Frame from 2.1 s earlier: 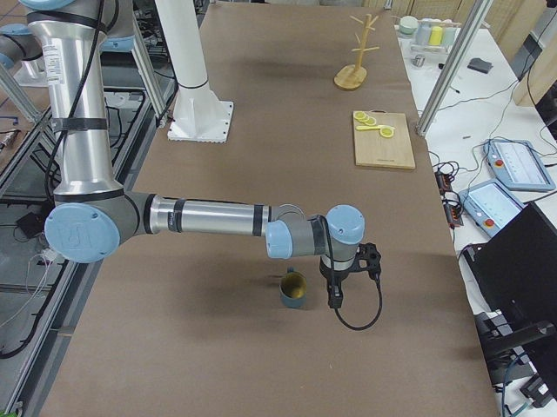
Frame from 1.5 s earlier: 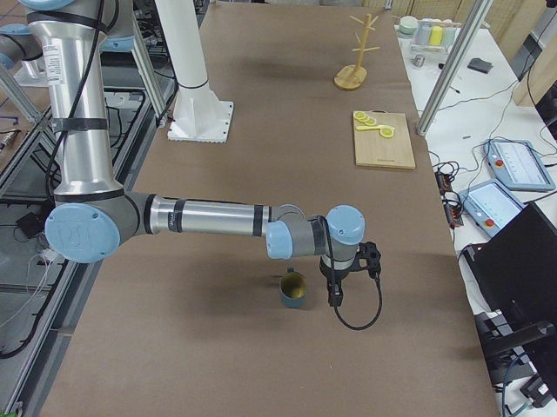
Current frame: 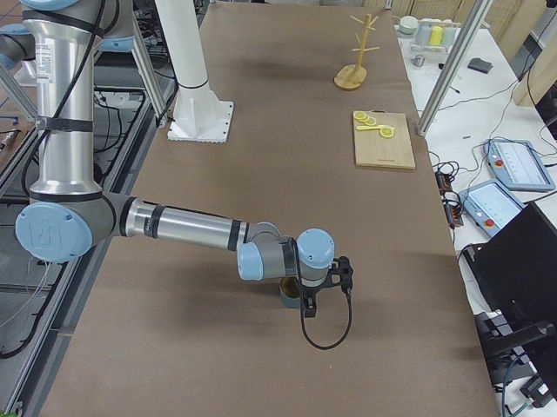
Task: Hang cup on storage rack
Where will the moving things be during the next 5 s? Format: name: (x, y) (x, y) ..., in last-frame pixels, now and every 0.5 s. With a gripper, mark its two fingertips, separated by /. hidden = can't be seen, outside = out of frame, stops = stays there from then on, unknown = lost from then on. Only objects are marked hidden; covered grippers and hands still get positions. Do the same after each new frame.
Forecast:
dark teal cup with yellow interior: (293, 289) (293, 289) (300, 261) (307, 229) (314, 195) (307, 139) (300, 131) (294, 124) (291, 120) (291, 120) hidden
right gripper: (310, 318)/(310, 305) (304, 319)/(303, 306) (312, 285)/(309, 274) (323, 247)/(318, 236) (331, 206)/(324, 197) (317, 143)/(313, 137) (310, 133)/(307, 127) (304, 125)/(301, 118) (306, 127)/(305, 121) (318, 143)/(320, 137) (325, 158)/(329, 153)
left gripper: outside outside outside outside outside outside outside outside outside (308, 17)/(319, 14) (302, 43)/(315, 41)

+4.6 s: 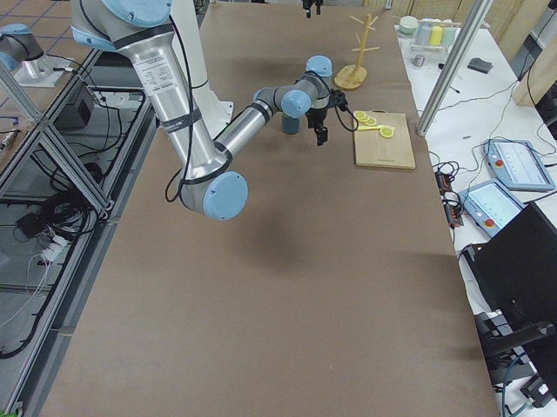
dark teal cup with yellow interior: (291, 120) hidden hidden hidden (291, 120) (291, 120) (292, 118) (300, 108) (324, 82) (347, 55) (360, 42)
right gripper: (320, 146)/(324, 141) (327, 161)/(331, 156) (331, 173)/(337, 168) (333, 176)/(338, 170) (334, 178)/(339, 173) (333, 180)/(338, 175) (332, 180)/(338, 175) (333, 179)/(338, 174) stops
left gripper: (308, 17)/(319, 14) (300, 50)/(314, 49) (292, 78)/(309, 78) (284, 98)/(303, 97) (280, 111)/(300, 110) (281, 112)/(301, 111) (285, 110)/(298, 109) (295, 101)/(301, 100) (315, 80)/(320, 77) (336, 58)/(340, 55) (348, 44)/(352, 40)

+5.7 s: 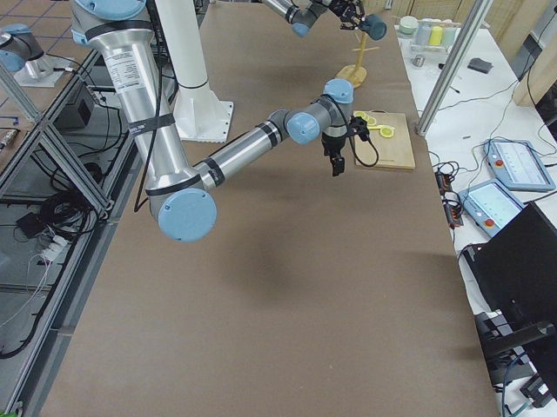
dark teal cup with yellow interior: (374, 27) (371, 30) (369, 32) (367, 33) (366, 35) (369, 36) stops
right gripper: (335, 176)/(340, 171) (335, 176)/(340, 171) (335, 176)/(340, 171) (335, 176)/(340, 171) (335, 175)/(340, 170) (335, 175)/(340, 170) (335, 175)/(340, 169) (339, 186)/(344, 181) (344, 200)/(349, 194) (343, 230)/(346, 222) (336, 255)/(337, 247)
left gripper: (364, 28)/(366, 23) (360, 30)/(363, 25) (357, 31)/(361, 26) (354, 33)/(360, 25) (351, 35)/(359, 24) (348, 33)/(360, 20) (345, 32)/(360, 16) outside outside outside outside

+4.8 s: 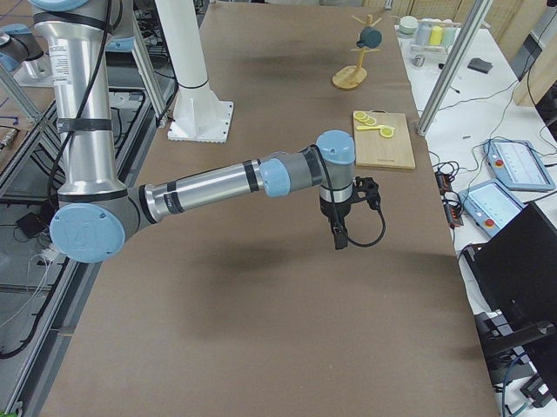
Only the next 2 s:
right gripper: (340, 249)/(342, 242) (332, 261)/(333, 252) (326, 268)/(326, 259) stops

